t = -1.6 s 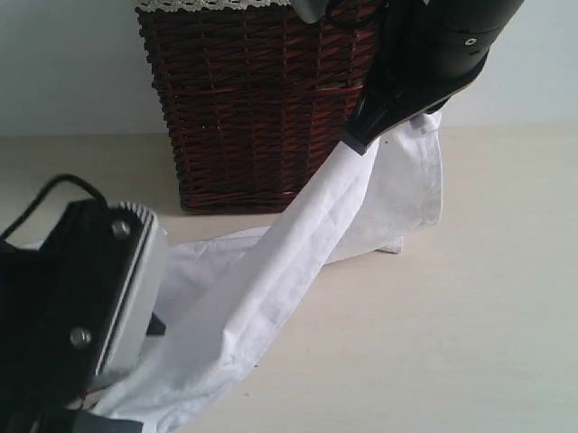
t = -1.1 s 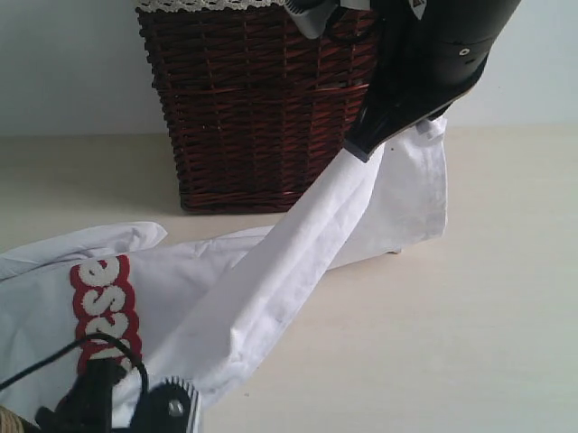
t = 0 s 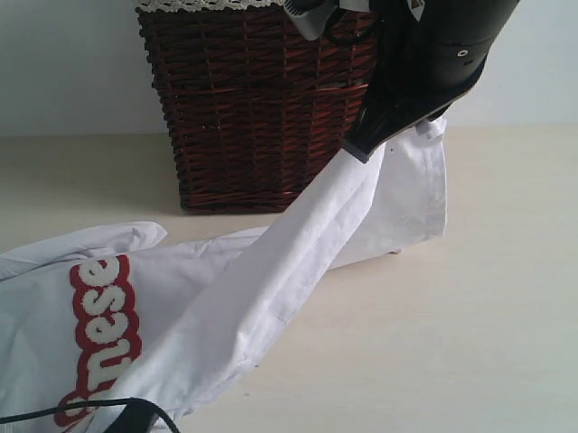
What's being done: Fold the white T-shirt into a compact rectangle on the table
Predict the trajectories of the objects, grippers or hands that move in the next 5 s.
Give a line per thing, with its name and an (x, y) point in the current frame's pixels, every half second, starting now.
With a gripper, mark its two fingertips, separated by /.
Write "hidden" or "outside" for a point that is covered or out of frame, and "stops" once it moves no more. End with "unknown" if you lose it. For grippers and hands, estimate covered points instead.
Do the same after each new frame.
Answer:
white T-shirt with red lettering: (195, 296) (196, 298) (198, 300) (205, 305) (236, 318) (249, 327) (256, 335) (248, 337) (202, 318) (174, 303) (152, 290)
robot's left gripper: outside outside outside outside outside (101, 382)/outside (38, 358)/(109, 429) (44, 374)/(110, 417) (51, 253)/(69, 258) (24, 192)/(67, 196) (168, 299)/(195, 333)
robot's right gripper: (402, 118)/(404, 115) (401, 122)/(403, 120) (401, 122)/(403, 120) (401, 122)/(403, 120) (400, 123)/(402, 121) (417, 125)/(419, 123) (408, 168)/(453, 114) (375, 196)/(396, 171) (375, 183)/(390, 167) stops

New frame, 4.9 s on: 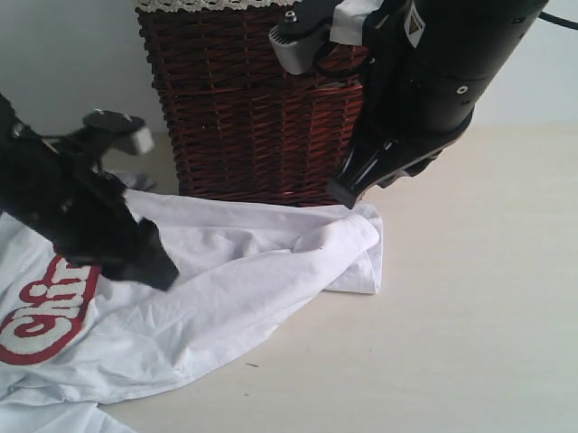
white T-shirt with red lettering: (152, 290) (152, 290) (152, 290) (152, 290) (152, 290) (168, 297) (208, 317) (229, 328) (229, 328) (219, 327) (210, 327)
robot's left gripper: (146, 260)/(177, 280) (195, 341)/(222, 399) (210, 366)/(228, 416) (186, 320)/(198, 395) (201, 299)/(208, 359) (241, 356)/(241, 360) outside (138, 314)/(151, 378) outside/(2, 353) outside outside
robot's right gripper: (371, 179)/(385, 163) (372, 183)/(386, 167) (371, 183)/(385, 167) (371, 184)/(385, 168) (370, 185)/(384, 169) (371, 185)/(385, 169) (371, 185)/(385, 169) (397, 210)/(399, 209) (387, 267)/(387, 266) (385, 256)/(386, 256) (375, 310)/(391, 293)

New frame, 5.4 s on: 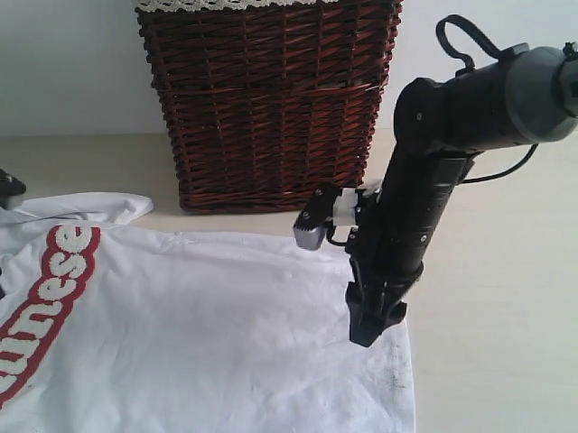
robot's left gripper: outside outside/(5, 289) outside outside outside outside outside stops
robot's right gripper: (355, 346)/(364, 307) (364, 359)/(367, 315) (361, 356)/(366, 312) (359, 352)/(364, 309) (359, 352)/(365, 309) (379, 366)/(382, 321) (399, 389)/(398, 333) (381, 396)/(382, 333) (384, 392)/(384, 331) (399, 380)/(396, 316) (412, 400)/(406, 333)

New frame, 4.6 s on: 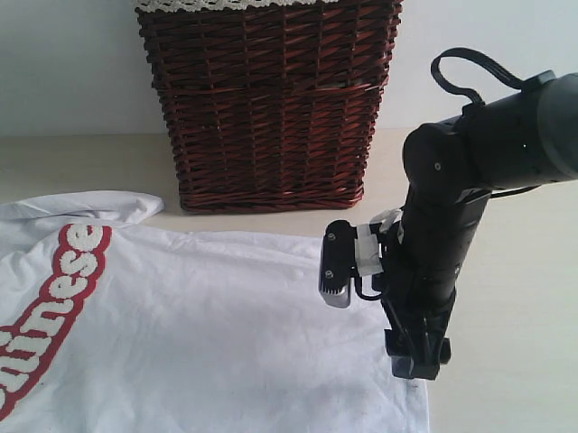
white T-shirt with red lettering: (208, 326) (208, 326) (208, 326) (210, 325) (213, 324) (213, 324) (213, 324) (213, 324) (213, 324) (213, 324) (220, 307)
robot's right gripper: (399, 377)/(396, 313) (405, 392)/(401, 326) (403, 395)/(401, 329) (410, 381)/(409, 351) (419, 356)/(419, 354) (419, 355)/(418, 353) (419, 355)/(418, 353) (419, 355)/(418, 353) (419, 355)/(418, 353) (419, 355)/(419, 353) (419, 351)/(418, 348)

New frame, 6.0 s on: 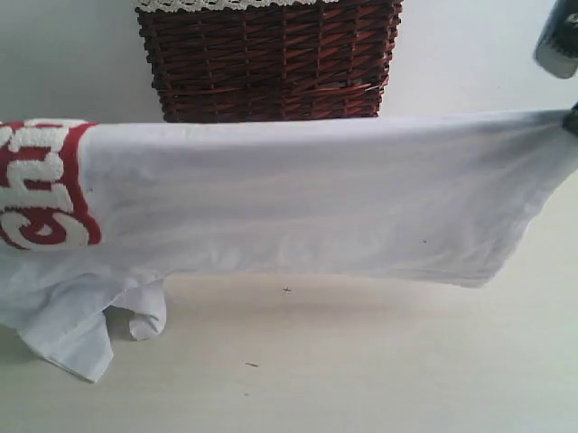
white T-shirt with red lettering: (264, 207) (284, 140) (280, 206) (285, 230) (255, 282) (226, 314) (208, 304) (204, 302) (221, 302) (239, 301) (247, 301)
robot's left gripper: outside outside outside outside outside outside outside (3, 289)/(4, 289) (20, 291)/(20, 291) (73, 307)/(74, 307) outside
robot's right gripper: outside outside outside outside outside (440, 196)/(451, 178) (457, 149)/(459, 147) (391, 253)/(391, 253) (432, 295)/(432, 295) (479, 297)/(479, 297) (484, 293)/(484, 293)

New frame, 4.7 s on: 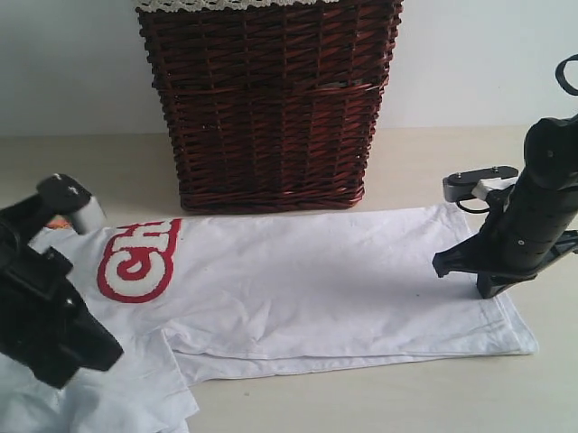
white T-shirt with red lettering: (246, 301) (248, 302) (251, 302) (255, 302) (260, 303) (265, 303) stops
robot's left gripper: (112, 351)/(116, 357) outside outside outside (183, 257)/(181, 266) (171, 218)/(166, 273) (154, 335)/(170, 380) (69, 254)/(91, 290) (61, 182)/(93, 212) outside/(1, 283) outside
robot's right gripper: (484, 295)/(484, 295) (483, 292)/(483, 292) (482, 293)/(483, 293) (482, 292)/(482, 292) (481, 292)/(481, 292) (481, 292)/(481, 292) (480, 292)/(481, 292) (479, 291)/(480, 291) (477, 287)/(477, 287) (502, 220)/(505, 220) (469, 154)/(500, 155)

